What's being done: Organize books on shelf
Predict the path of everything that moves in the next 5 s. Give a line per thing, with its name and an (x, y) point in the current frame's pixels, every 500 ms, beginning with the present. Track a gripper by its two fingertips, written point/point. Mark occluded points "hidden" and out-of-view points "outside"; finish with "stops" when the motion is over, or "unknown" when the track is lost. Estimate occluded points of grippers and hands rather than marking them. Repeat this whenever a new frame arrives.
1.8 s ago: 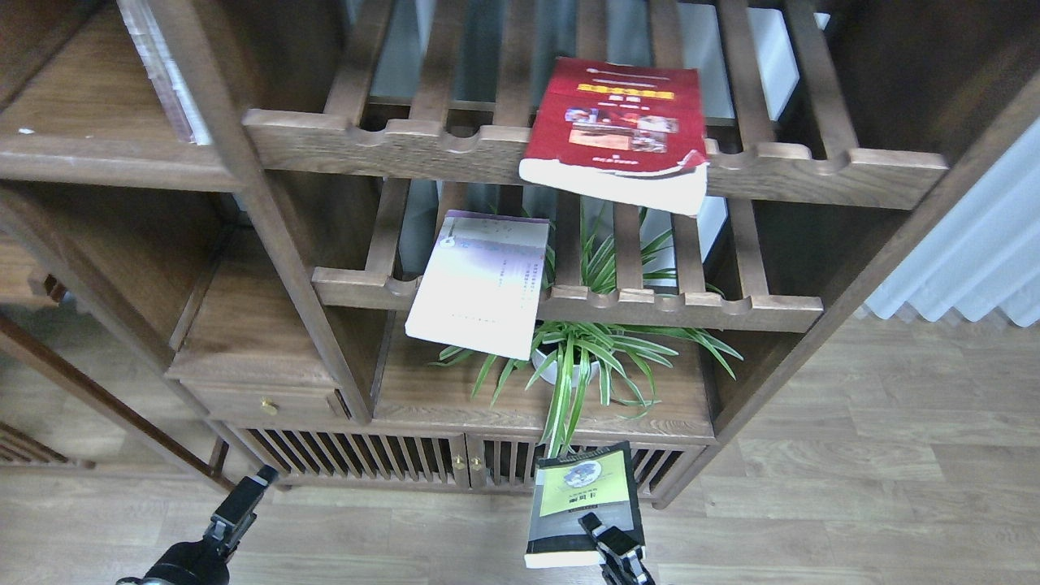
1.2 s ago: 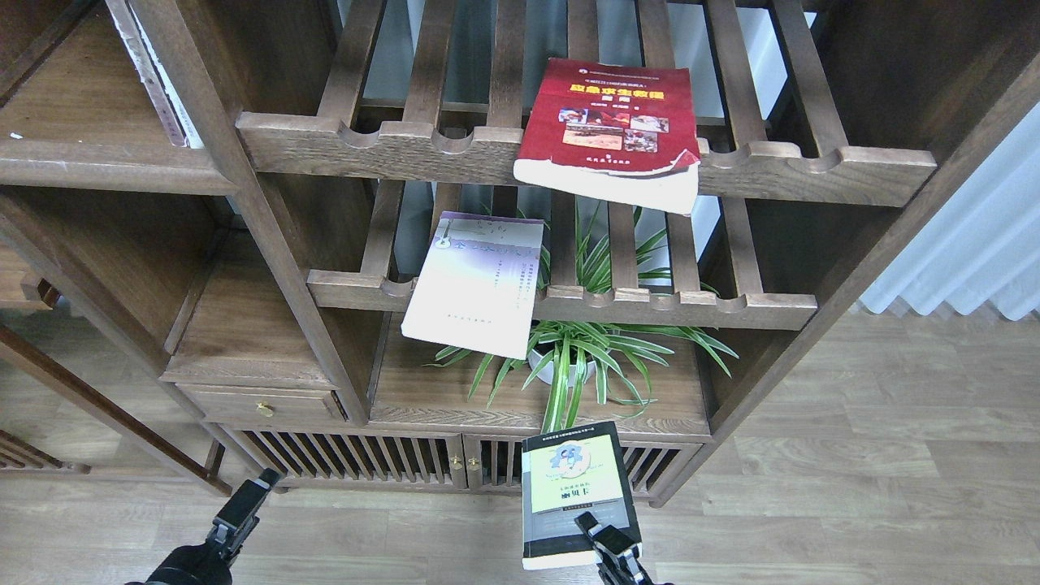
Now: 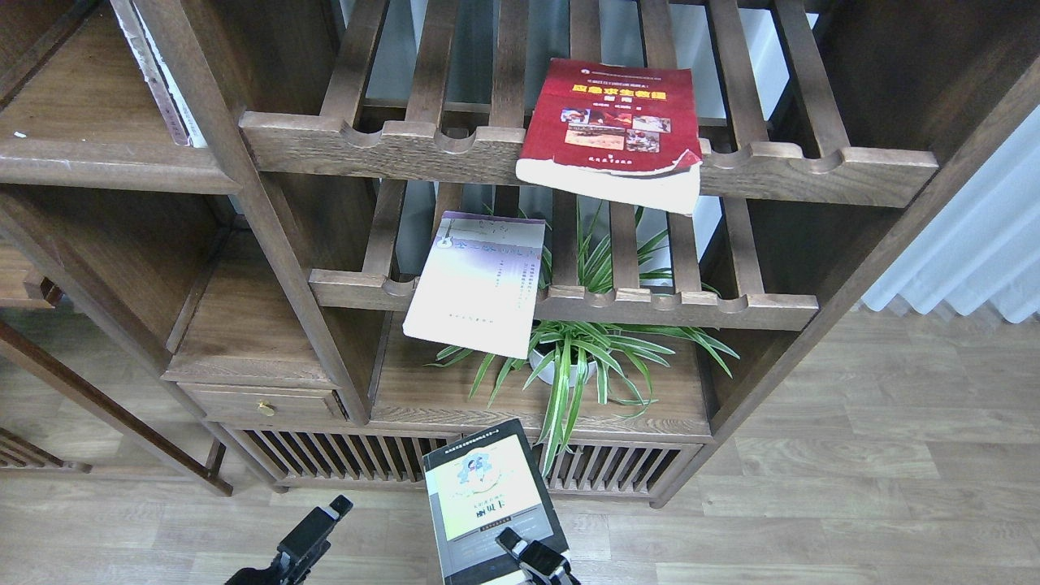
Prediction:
green and black book: (492, 504) (476, 515) (466, 520) (461, 519) (452, 516) (432, 511) (339, 486) (221, 457) (65, 373) (10, 299) (6, 156)
robot's left gripper: (327, 503)/(376, 548) (385, 490)/(431, 531) (422, 498)/(462, 539) (452, 513)/(456, 516) (445, 518)/(447, 520) (425, 504)/(427, 506) (326, 474)/(328, 476) (175, 429)/(178, 431) (6, 332)/(11, 335) outside outside
robot's right gripper: (509, 537)/(498, 548) (489, 551)/(479, 563) (486, 555)/(476, 567) (487, 554)/(477, 567) (503, 538)/(492, 550) (528, 522)/(481, 572) (535, 520)/(485, 570) (547, 508)/(497, 555) stops

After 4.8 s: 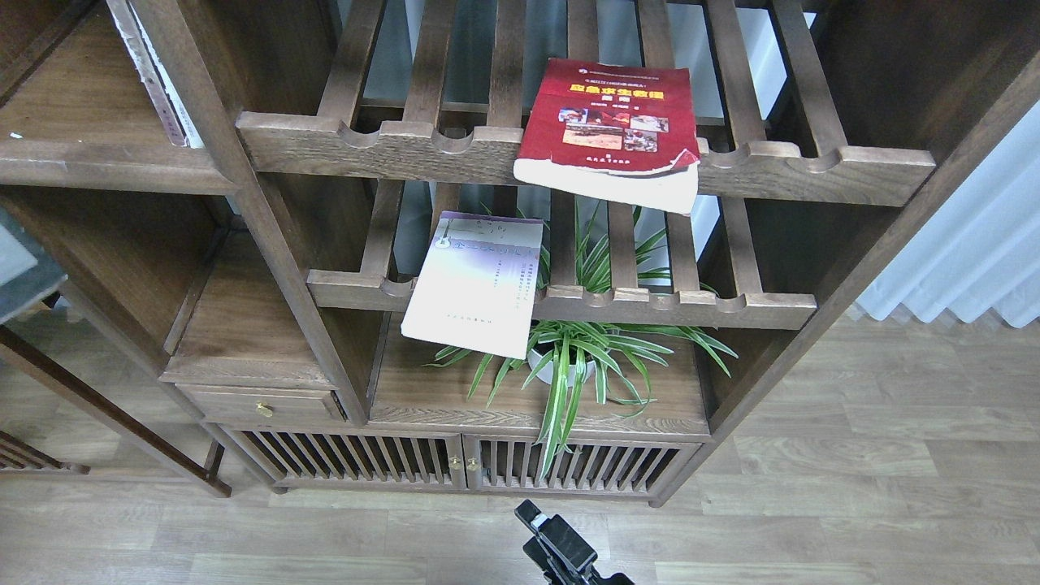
green and black book: (7, 263) (5, 70) hidden (13, 2) (48, 4) (63, 10) (69, 31) (75, 51) (71, 76) (72, 86) (72, 86)
robot's left gripper: outside outside outside outside outside outside outside outside outside outside outside/(34, 253)
robot's right gripper: (550, 502)/(499, 548) (550, 500)/(500, 546) (548, 501)/(498, 548) (550, 499)/(500, 545) (552, 494)/(501, 539) (552, 492)/(501, 537) (553, 487)/(501, 532) (554, 485)/(502, 530) (559, 482)/(506, 525) (577, 456)/(521, 492) (589, 407)/(528, 436)

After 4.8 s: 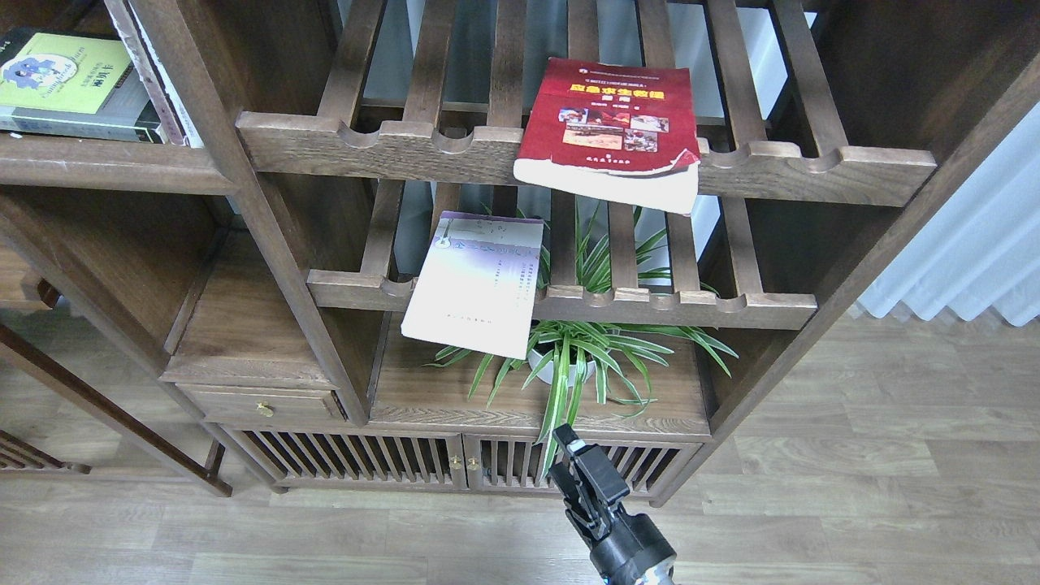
red book: (609, 133) (609, 133) (609, 133) (609, 133) (609, 133) (609, 133) (610, 135) (627, 167) (644, 207) (681, 323) (721, 351)
robot's left gripper: outside/(13, 220) outside/(54, 288) outside/(62, 302) outside/(65, 302) outside/(63, 296) outside/(58, 291) outside/(48, 286) outside/(41, 289) outside/(56, 297) outside/(78, 307) outside/(85, 307)
robot's right gripper: (583, 431)/(525, 463) (599, 339)/(533, 366) (599, 246)/(523, 279) (624, 175)/(539, 213) (642, 147)/(554, 183) (629, 140)/(552, 173) (631, 137)/(590, 152) (624, 152)/(621, 153) (636, 295)/(633, 296) (680, 381)/(676, 382) (750, 428)/(747, 428)

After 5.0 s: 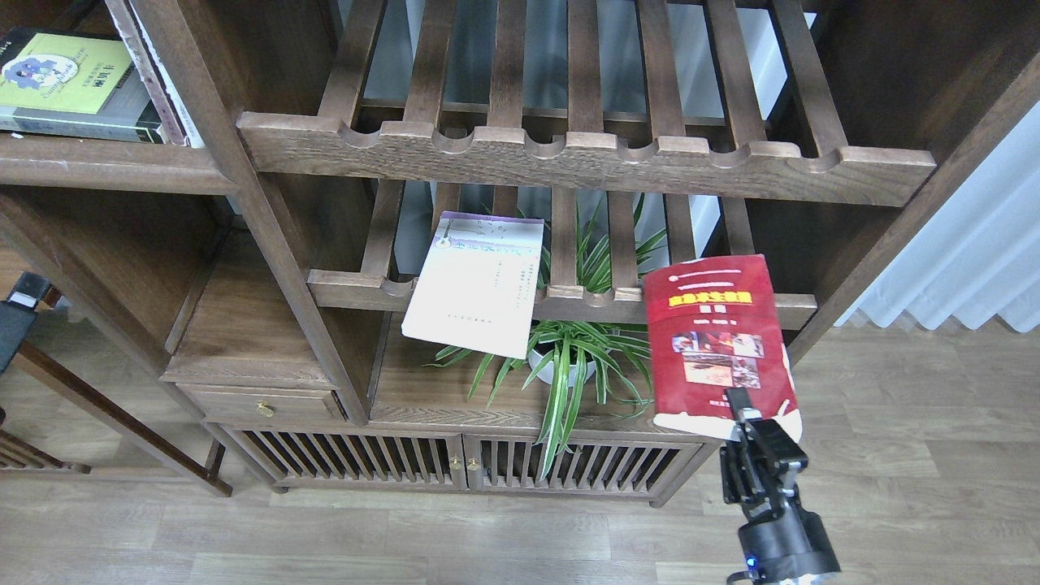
red book: (720, 348) (744, 442) (688, 432) (565, 421) (515, 444) (492, 462) (481, 472) (478, 479) (459, 482) (364, 457) (212, 388)
robot's left gripper: outside/(85, 307) (32, 278)/(121, 322) (178, 342)/(245, 385) (265, 386)/(325, 428) (345, 439)/(399, 484) (413, 467)/(465, 512) (446, 463)/(491, 496) (461, 450)/(465, 452) (440, 463)/(443, 465) (341, 428)/(344, 431) (193, 351)/(196, 353)
robot's right gripper: (749, 425)/(746, 425) (751, 478)/(747, 478) (645, 453)/(640, 455) (577, 446)/(573, 448) (525, 475)/(521, 478) (509, 490)/(505, 493) (499, 499)/(495, 502) (501, 503)/(497, 506) (533, 488)/(489, 525) (548, 482)/(491, 528) (554, 480)/(498, 525)

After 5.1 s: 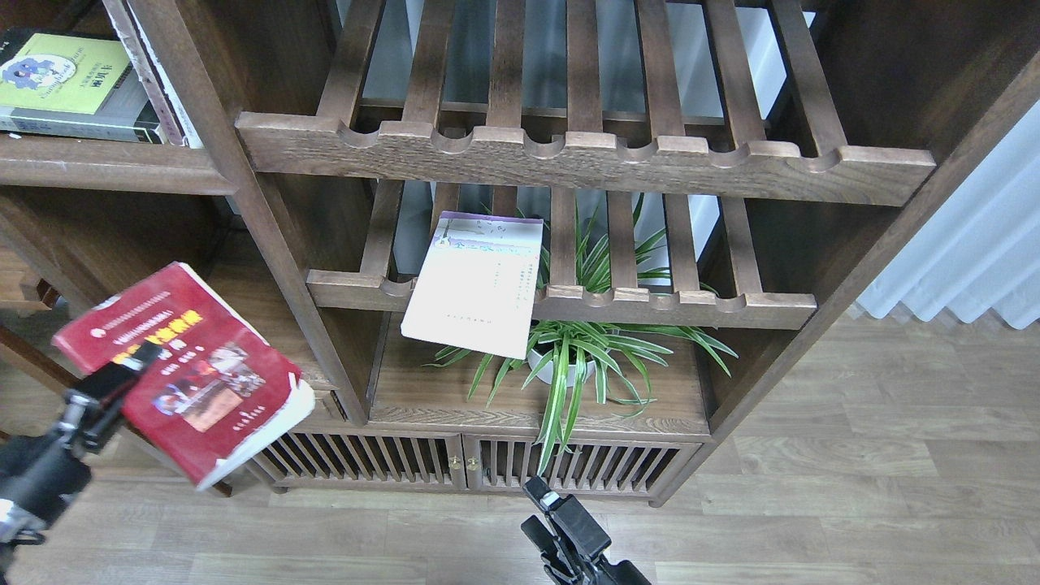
red book: (184, 374) (39, 308) (5, 239) (0, 79) (6, 17) (31, 3) (73, 1) (113, 4) (101, 39) stops
robot's left gripper: (169, 345)/(172, 348) outside outside outside outside outside outside outside outside outside outside/(40, 248)

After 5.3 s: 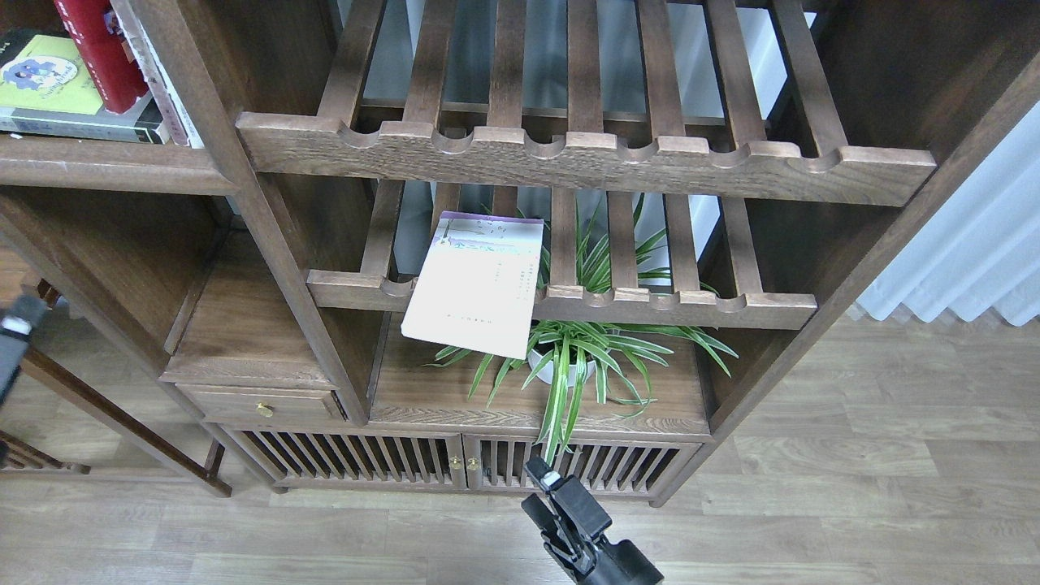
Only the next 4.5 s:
white and lavender book: (474, 283) (474, 283) (474, 283) (474, 283) (474, 283) (464, 305) (420, 405) (407, 443) (397, 468) (400, 477)
robot's left gripper: outside/(95, 331) (18, 382)/(109, 415) outside/(93, 417) outside/(88, 418) outside/(84, 414) (1, 381)/(97, 410) (152, 405)/(220, 444) (267, 427)/(320, 476) (353, 431)/(397, 481) (402, 451)/(410, 459)
robot's right gripper: (555, 460)/(498, 504) (552, 400)/(493, 444) (524, 343)/(466, 392) (525, 309)/(473, 356) (505, 314)/(490, 327) (482, 329)/(479, 332) (455, 453)/(453, 456) (439, 493)/(437, 496) (427, 516)/(425, 519) (425, 518)/(423, 522)

